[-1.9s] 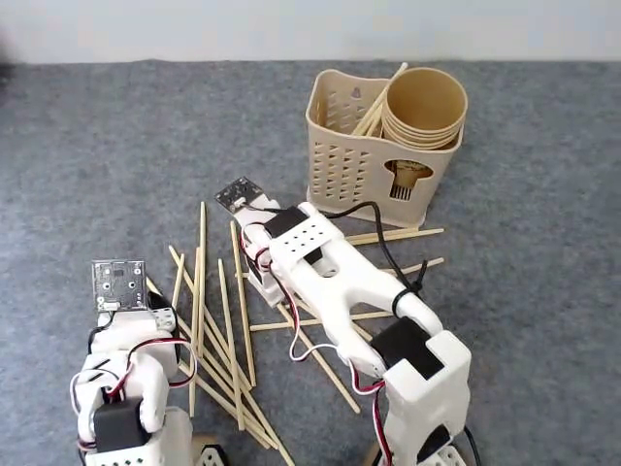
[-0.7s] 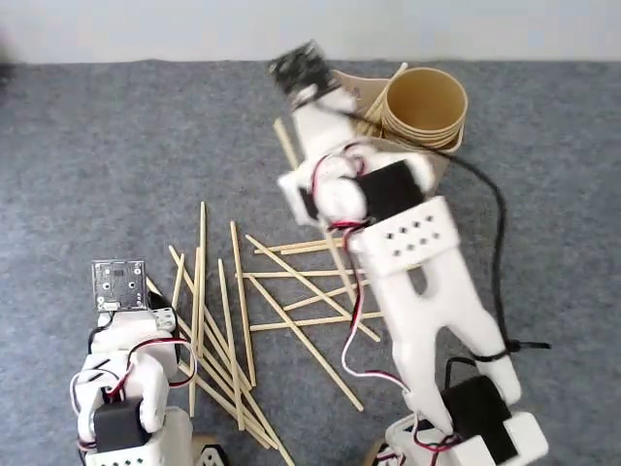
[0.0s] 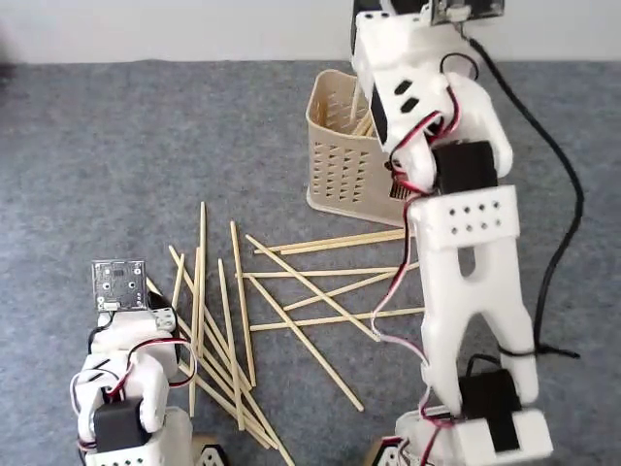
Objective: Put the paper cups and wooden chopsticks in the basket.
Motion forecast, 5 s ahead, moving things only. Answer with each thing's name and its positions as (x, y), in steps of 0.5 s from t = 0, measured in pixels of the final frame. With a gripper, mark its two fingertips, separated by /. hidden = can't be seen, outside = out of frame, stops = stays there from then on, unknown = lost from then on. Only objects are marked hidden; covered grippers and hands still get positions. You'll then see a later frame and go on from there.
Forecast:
wooden chopstick: (363, 49) (366, 70) (367, 85) (369, 101) (371, 116) stops
wooden chopstick: (202, 280) (202, 280) (202, 280) (202, 280) (202, 280) (202, 280) (202, 280) (202, 280) (198, 277) (204, 232) (218, 160)
wooden chopstick: (195, 332) (195, 332) (195, 332) (195, 332) (195, 332) (195, 332) (195, 332) (195, 332) (186, 330) (190, 291) (209, 229)
left gripper: (146, 294)/(153, 293) (146, 294)/(153, 293) (143, 291)/(150, 290) (140, 288)/(147, 287) (137, 285)/(145, 283) (140, 274)/(156, 273) (144, 262)/(168, 262) (165, 252)/(192, 252) (185, 257)/(202, 258) (198, 219)/(209, 221) (212, 148)/(223, 149)
right gripper: (366, 5)/(377, 4) (368, 5)/(381, 6) (372, 87)/(387, 87) (377, 169)/(392, 168) (381, 250)/(398, 249) (380, 277)/(393, 275) (378, 303)/(389, 301) stops

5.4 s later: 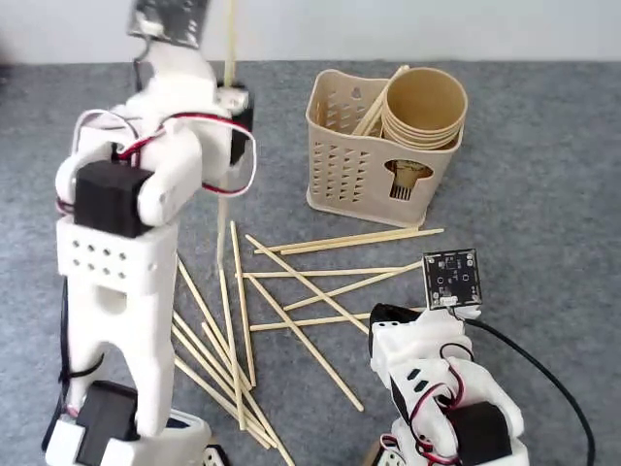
wooden chopstick: (229, 102) (276, 104) (323, 106) (370, 109) stops
wooden chopstick: (223, 180) (273, 157) (323, 135) (374, 113) stops
wooden chopstick: (307, 343) (307, 343) (307, 343) (307, 343) (307, 343) (307, 343) (307, 343) (307, 343) (307, 343) (307, 343) (326, 315)
left gripper: (224, 91)/(234, 91) (264, 61)/(282, 61) (304, 30)/(330, 30) (344, 0)/(377, 0) (282, 30)/(318, 33) (167, 108)/(199, 107) (118, 194)/(146, 190) (118, 272)/(144, 267) (119, 320)/(145, 314) (122, 323)/(147, 317) (123, 324)/(148, 318)
right gripper: (378, 306)/(387, 305) (378, 306)/(387, 305) (378, 306)/(387, 305) (378, 306)/(387, 305) (383, 304)/(392, 303) (386, 302)/(394, 300) (355, 304)/(367, 299) (305, 309)/(321, 298) (274, 311)/(290, 298) (269, 307)/(280, 297) (290, 283)/(299, 277)

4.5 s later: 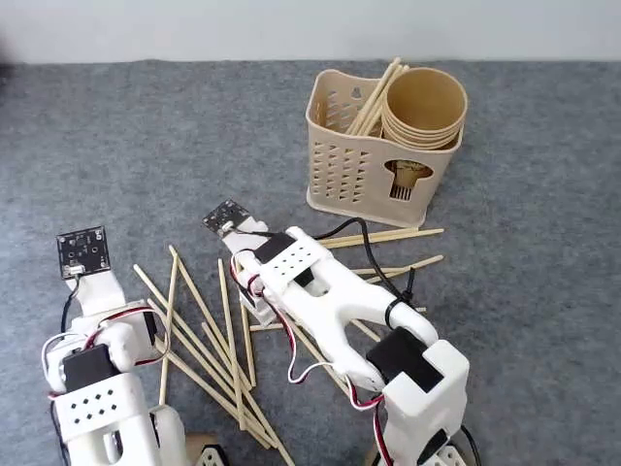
wooden chopstick: (307, 343) (326, 315) (315, 298) (297, 309) (287, 320) (289, 321) (293, 303) (295, 257) (295, 204) (312, 128) (334, 73)
wooden chopstick: (323, 273) (323, 273) (323, 273) (323, 273) (322, 273) (317, 278) (305, 293) (301, 254) (300, 201) (314, 126) (337, 71)
right gripper: (269, 307)/(280, 297) (290, 283)/(299, 277) (281, 273)/(291, 265) (272, 267)/(289, 254) (259, 278)/(283, 262) (257, 288)/(277, 274) (264, 277)/(274, 269) (273, 240)/(282, 233) (283, 196)/(293, 190) (305, 102)/(317, 98) (330, 7)/(350, 6)

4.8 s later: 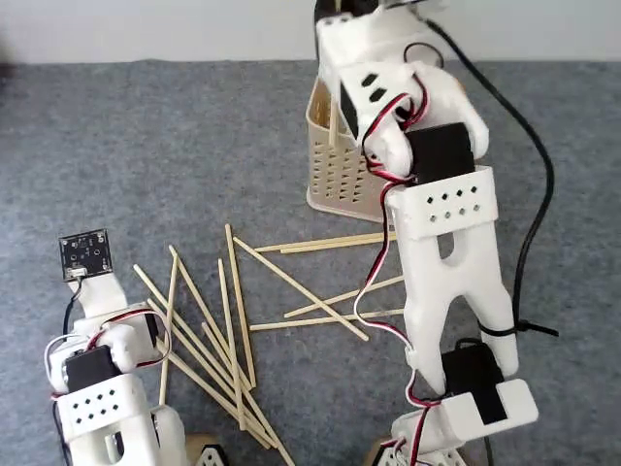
wooden chopstick: (169, 331) (169, 331) (169, 331) (169, 331) (169, 331) (169, 331) (169, 331) (172, 325) (175, 319) (195, 290) (213, 216)
wooden chopstick: (210, 317) (210, 317) (210, 317) (210, 317) (210, 317) (210, 317) (210, 317) (210, 317) (211, 317) (220, 313) (224, 311)
wooden chopstick: (188, 330) (188, 330) (188, 330) (188, 330) (188, 330) (188, 330) (188, 330) (186, 330) (185, 330) (211, 346) (228, 370)
wooden chopstick: (206, 366) (206, 366) (206, 366) (206, 366) (206, 366) (206, 366) (206, 366) (199, 369) (192, 372) stops
wooden chopstick: (209, 386) (209, 386) (209, 386) (209, 386) (209, 386) (209, 386) (209, 386) (203, 390) (197, 393) stops
wooden chopstick: (203, 387) (203, 387) (203, 387) (203, 387) (203, 387) (203, 387) (203, 387) (194, 399) (186, 410) hidden hidden
wooden chopstick: (336, 63) (332, 89) (328, 115) stops
wooden chopstick: (338, 61) (336, 86) (335, 112) stops
left gripper: (123, 324)/(148, 318) (123, 324)/(148, 318) (123, 324)/(148, 318) (123, 324)/(148, 318) (118, 322)/(143, 316) (116, 310)/(143, 306) (144, 297)/(175, 298) (156, 298)/(179, 300) (169, 300)/(184, 302) (194, 254)/(205, 256) (211, 180)/(221, 181)
right gripper: (329, 0)/(343, 0) (332, 17)/(361, 16) (336, 35)/(380, 31) (353, 153)/(391, 148) (377, 246)/(406, 242) (390, 303)/(409, 300) (387, 305)/(396, 304) stops

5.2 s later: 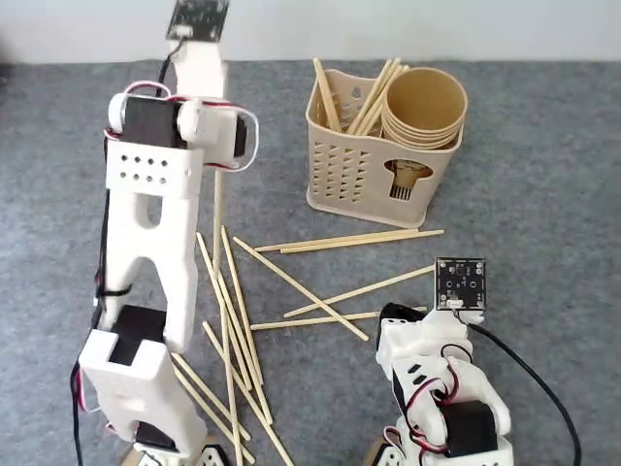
wooden chopstick: (219, 175) (264, 78) (321, 60) (335, 109) stops
wooden chopstick: (224, 311) (224, 311) (224, 311) (224, 311) (224, 311) (224, 311) (224, 311) (225, 311) (222, 308) (216, 273) (217, 192)
wooden chopstick: (230, 381) (230, 381) (230, 381) (230, 381) (230, 381) (230, 381) (230, 381) (230, 381) (215, 380) (192, 379) (192, 379)
wooden chopstick: (248, 396) (248, 396) (248, 396) (248, 396) (248, 396) (248, 396) (248, 396) (248, 396) (238, 400) (221, 405) (221, 405)
wooden chopstick: (242, 341) (242, 341) (242, 341) (242, 341) (242, 341) (242, 341) (242, 341) (242, 341) (234, 342) (229, 332) (244, 302)
wooden chopstick: (242, 305) (242, 305) (242, 305) (242, 305) (242, 305) (242, 305) (242, 305) (242, 305) (228, 305) (213, 297) (223, 276)
left gripper: (214, 146)/(225, 146) (251, 31)/(263, 30) (310, 1)/(321, 1) (314, 18)/(376, 21) (236, 45)/(293, 41) (199, 121)/(234, 121) (197, 222)/(235, 224) (203, 285)/(243, 288) (208, 292)/(236, 295) (211, 261)/(223, 263) (213, 194)/(224, 194)

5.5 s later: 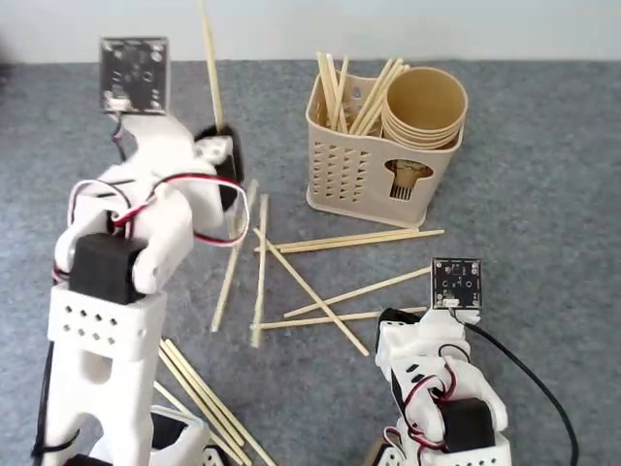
wooden chopstick: (218, 112) (261, 92) (304, 72) (319, 72) (325, 110) stops
wooden chopstick: (234, 255) hidden hidden hidden hidden (218, 253) stops
left gripper: (214, 126)/(226, 125) (254, 81)/(265, 81) (293, 36)/(305, 36) (308, 43)/(325, 43) (289, 57)/(332, 63) (229, 109)/(274, 113) (196, 171)/(239, 172) (163, 233)/(204, 231) (136, 283)/(175, 278) stops
right gripper: (385, 310)/(394, 309) (385, 309)/(394, 308) (385, 309)/(394, 308) (385, 309)/(394, 308) (385, 309)/(394, 308) (383, 308)/(392, 307) (372, 305)/(381, 303) (361, 302)/(370, 300) (345, 298)/(355, 294) (308, 286)/(322, 278) (277, 277)/(293, 264)

